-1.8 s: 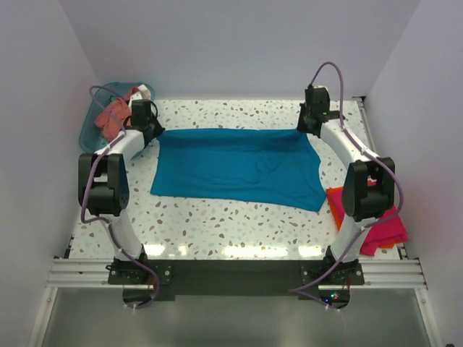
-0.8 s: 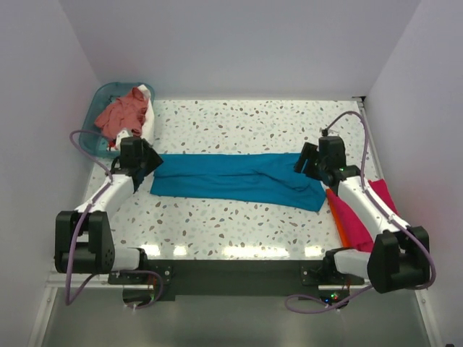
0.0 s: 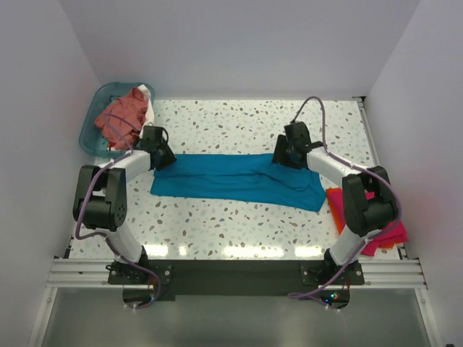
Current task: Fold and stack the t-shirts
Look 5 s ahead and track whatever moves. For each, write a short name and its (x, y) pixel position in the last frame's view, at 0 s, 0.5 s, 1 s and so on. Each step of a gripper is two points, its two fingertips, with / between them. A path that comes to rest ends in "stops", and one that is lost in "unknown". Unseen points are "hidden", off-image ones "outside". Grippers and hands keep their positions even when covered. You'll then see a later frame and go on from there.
teal t-shirt: (242, 179) (243, 176) (244, 164) (248, 171) (246, 171) (247, 171) (255, 169) (261, 169) stops
robot's left gripper: (168, 164)/(174, 160) (166, 168)/(170, 166) (185, 191)/(189, 189) (198, 192)/(212, 190) (214, 186)/(220, 188) (221, 197)/(227, 199) (247, 201)/(261, 205) (230, 192)/(241, 194) (215, 215)/(224, 217) (215, 219)/(219, 220) (217, 221)/(220, 222)
robot's right gripper: (275, 161)/(288, 164) (287, 171)/(299, 177) (275, 130)/(290, 134) (271, 128)/(292, 129) (283, 144)/(292, 146) (283, 137)/(291, 139) (273, 126)/(292, 127) (280, 121)/(299, 125) (259, 197)/(276, 196) (242, 218)/(254, 216) (240, 225)/(251, 223)

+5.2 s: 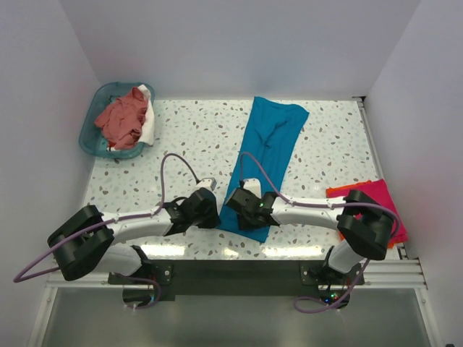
robot's left gripper: (217, 222)/(220, 222) (217, 222)/(219, 222) (211, 222)/(215, 222) (225, 208)/(231, 209) (234, 218)/(239, 219) (239, 219)/(245, 221) (243, 221)/(249, 223) (245, 222)/(251, 224) (247, 224)/(251, 226) (246, 224)/(254, 227) (241, 210)/(249, 212)
robot's right gripper: (242, 225)/(252, 223) (257, 229)/(259, 229) (256, 221)/(261, 220) (256, 150)/(261, 151) (261, 137)/(267, 137) (261, 135)/(267, 134) (265, 137)/(270, 136) (274, 141)/(275, 141) (283, 143)/(283, 143) (280, 142)/(284, 143) (281, 121)/(288, 124)

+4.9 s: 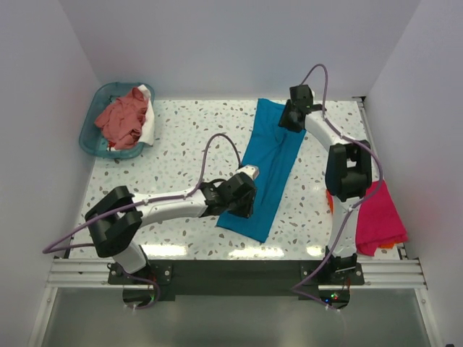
robot's left gripper: (244, 209)/(252, 212) (233, 214)/(240, 217) (232, 216)/(239, 218) (234, 217)/(241, 220) (233, 219)/(240, 221) (233, 220)/(239, 223) (232, 221)/(239, 224) (232, 221)/(239, 224) (235, 222)/(244, 224) (235, 206)/(246, 208) (229, 208)/(236, 210)
robot's right gripper: (281, 126)/(288, 128) (277, 125)/(285, 126) (279, 126)/(288, 127) (283, 134)/(285, 134) (289, 140)/(289, 140) (290, 148)/(290, 148) (289, 144)/(295, 147) (283, 131)/(289, 133) (267, 123)/(275, 124) (254, 121)/(274, 122) (273, 163)/(288, 165)

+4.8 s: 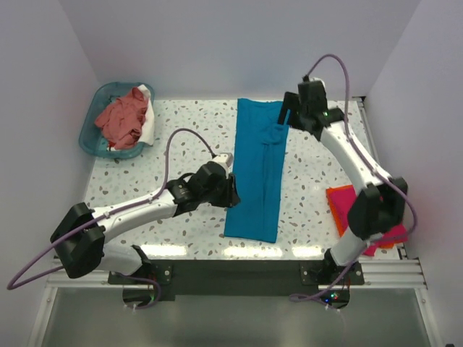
teal t-shirt: (259, 168) (259, 168) (259, 168) (259, 168) (258, 170) (257, 169) (258, 156) (258, 149) stops
robot's left gripper: (231, 200)/(240, 201) (225, 219)/(235, 222) (221, 225)/(231, 229) (224, 228)/(229, 230) (223, 230)/(223, 230) (220, 235)/(220, 235) (232, 177)/(232, 177) (232, 152)/(232, 152) (223, 145)/(230, 143) (223, 186)/(234, 186) (221, 190)/(232, 190)
robot's right gripper: (279, 121)/(298, 125) (269, 218)/(282, 218) (268, 234)/(280, 235) (270, 237)/(276, 237) (275, 239)/(275, 239) (279, 240)/(279, 240) (282, 192)/(282, 192) (282, 155)/(283, 155) (283, 149)/(296, 153) (274, 189)/(285, 191) (275, 196)/(284, 199)

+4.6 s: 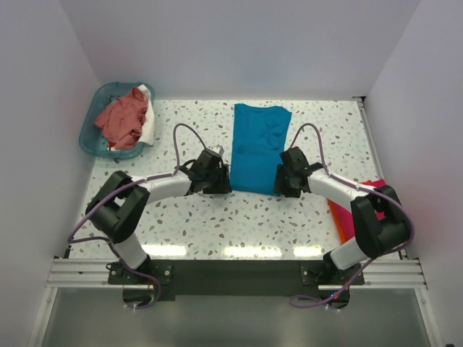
teal t-shirt: (258, 149) (258, 149) (258, 149) (258, 149) (259, 151) (253, 168) (247, 180) (247, 165) (247, 160) (257, 160) (276, 162)
robot's left gripper: (220, 190)/(231, 190) (223, 189)/(234, 189) (222, 186)/(234, 184) (224, 185)/(231, 184) (230, 188)/(230, 188) (227, 207)/(227, 207) (219, 208)/(219, 208) (222, 147)/(222, 147) (208, 136)/(221, 131) (214, 161)/(225, 158) (212, 159)/(222, 156)
robot's right gripper: (274, 193)/(284, 195) (275, 195)/(285, 197) (272, 188)/(284, 191) (275, 191)/(281, 193) (277, 193)/(277, 193) (277, 211)/(277, 211) (276, 209)/(276, 209) (275, 152)/(275, 152) (267, 130)/(287, 135) (263, 152)/(281, 155) (265, 155)/(265, 155)

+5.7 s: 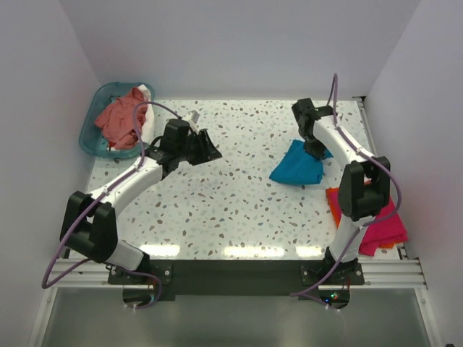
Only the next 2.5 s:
teal t-shirt: (300, 165) (327, 171) (352, 177) (361, 198) (360, 217) (360, 217)
robot's left gripper: (212, 158)/(221, 155) (213, 161)/(222, 159) (215, 162)/(223, 160) (227, 168)/(236, 167) (226, 168)/(235, 167) (212, 171)/(223, 170)
robot's right gripper: (320, 158)/(320, 158) (354, 157)/(354, 157) (381, 150)/(381, 151) (375, 177)/(396, 201) (354, 173)/(377, 195) (291, 169)/(316, 177)

